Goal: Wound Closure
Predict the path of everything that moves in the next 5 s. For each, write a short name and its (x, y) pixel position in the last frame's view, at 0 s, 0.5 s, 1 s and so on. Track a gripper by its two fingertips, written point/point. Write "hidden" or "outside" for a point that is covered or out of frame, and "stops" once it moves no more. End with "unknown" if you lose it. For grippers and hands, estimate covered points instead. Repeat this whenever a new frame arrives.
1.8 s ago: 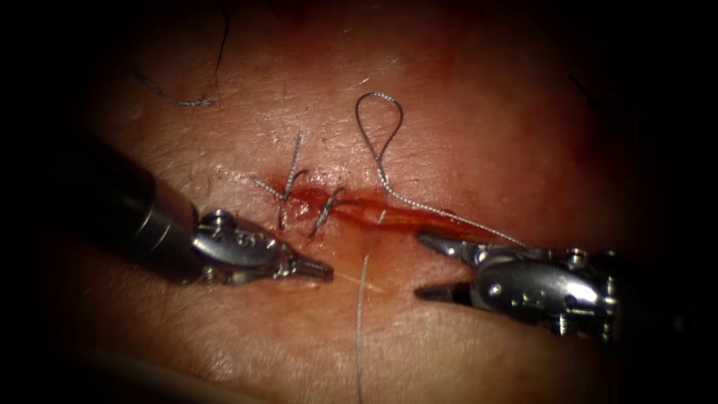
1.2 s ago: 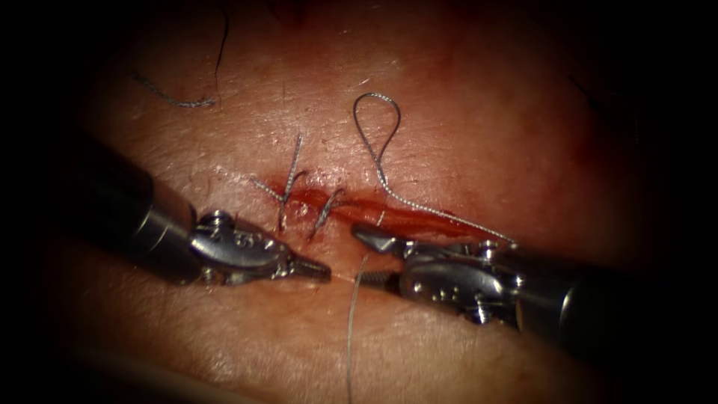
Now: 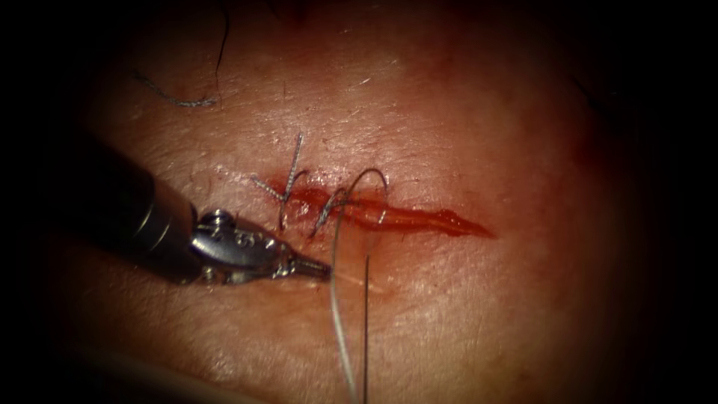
grey braided suture thread: (361, 269) (301, 232) (317, 241) (317, 241) (314, 241) (309, 242) (344, 257) (367, 219) (353, 230) (346, 230) (336, 230)
right gripper: outside outside (489, 321)/(481, 385) (377, 251)/(381, 304) (344, 233)/(350, 283) (349, 283)/(350, 292) outside outside outside outside (325, 265)/(326, 273)

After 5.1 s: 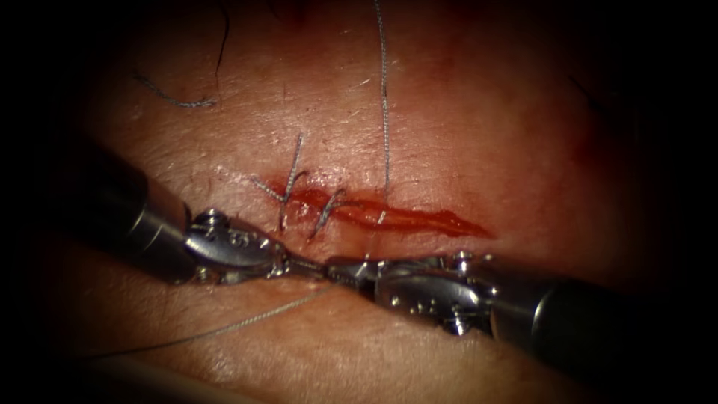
grey braided suture thread: (334, 230) (350, 230) (365, 226) (359, 227) (357, 227) (357, 227) (356, 234) (353, 247) (331, 235) (314, 222) (313, 215)
left gripper: (328, 268)/(326, 277) (328, 268)/(326, 277) (328, 268)/(326, 277) (309, 276)/(308, 287) (255, 329)/(255, 350) outside outside (278, 385)/(277, 395) (315, 298)/(313, 310) (351, 224)/(349, 235) (375, 198)/(373, 209)
right gripper: (325, 265)/(326, 273) (314, 318)/(316, 327) (294, 375)/(295, 384) outside (337, 394)/(342, 403) (382, 369)/(379, 403) (413, 354)/(406, 403) (416, 356)/(411, 403) (372, 232)/(367, 279) (330, 257)/(330, 266) (317, 243)/(318, 252)

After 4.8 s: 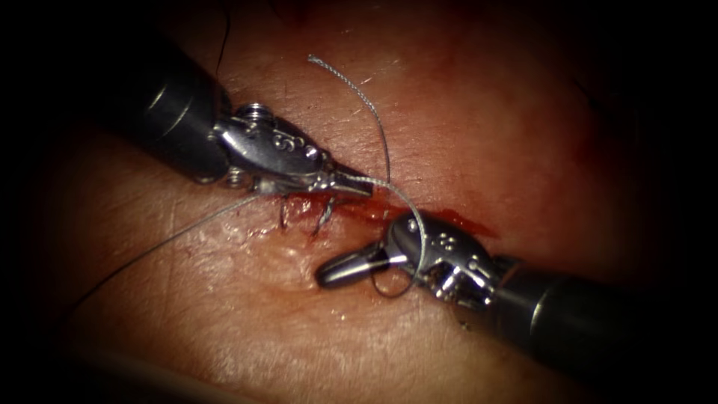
grey braided suture thread: (314, 211) (310, 221) (306, 228) (302, 232) (297, 240) (294, 251) (298, 255) (306, 253) (310, 257) (314, 263) (296, 251)
left gripper: (374, 182)/(371, 193) (377, 221)/(375, 232) (373, 248)/(371, 259) (363, 246)/(361, 258) (347, 239)/(344, 249) (346, 254)/(342, 264) (363, 264)/(360, 273) (384, 262)/(382, 273) (392, 268)/(390, 279) (392, 279)/(389, 291) (355, 234)/(352, 244)
right gripper: (317, 273)/(319, 282) (317, 198)/(317, 208) (324, 174)/(313, 205) (314, 212)/(298, 258) (294, 251)/(296, 307) (309, 236)/(318, 293) (345, 203)/(342, 254) (381, 177)/(360, 224) (392, 171)/(370, 203) (385, 178)/(376, 189) (373, 223)/(367, 230)

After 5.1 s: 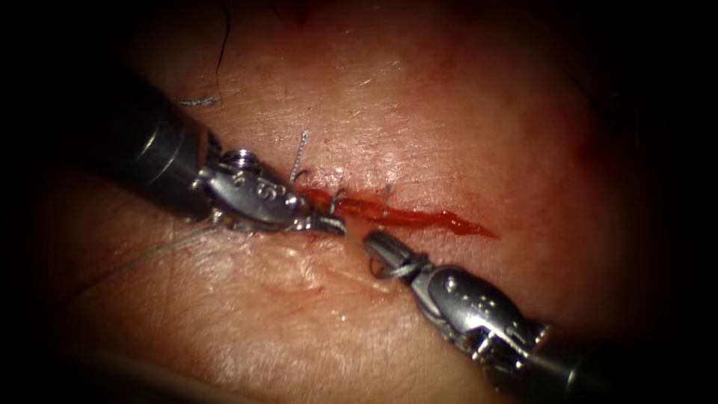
grey braided suture thread: (292, 248) (309, 259) (311, 263) (314, 266) (314, 267) (313, 267) (320, 271) (315, 275) (299, 271) (283, 264) (267, 257)
left gripper: (346, 222)/(343, 232) (351, 242)/(349, 252) (356, 252)/(353, 263) (360, 262)/(358, 273) (360, 264)/(358, 275) (352, 251)/(350, 262) (347, 245)/(345, 255) (327, 245)/(325, 255) (315, 204)/(315, 231) (319, 141)/(322, 193) (322, 78)/(329, 156)
right gripper: (370, 233)/(365, 241) (388, 205)/(363, 229) (388, 190)/(367, 209) (388, 174)/(370, 188) (385, 175)/(373, 185) (377, 215)/(370, 222) (385, 244)/(355, 275) (399, 270)/(355, 321) (412, 281)/(370, 333) (428, 268)/(387, 319) (443, 255)/(404, 304)

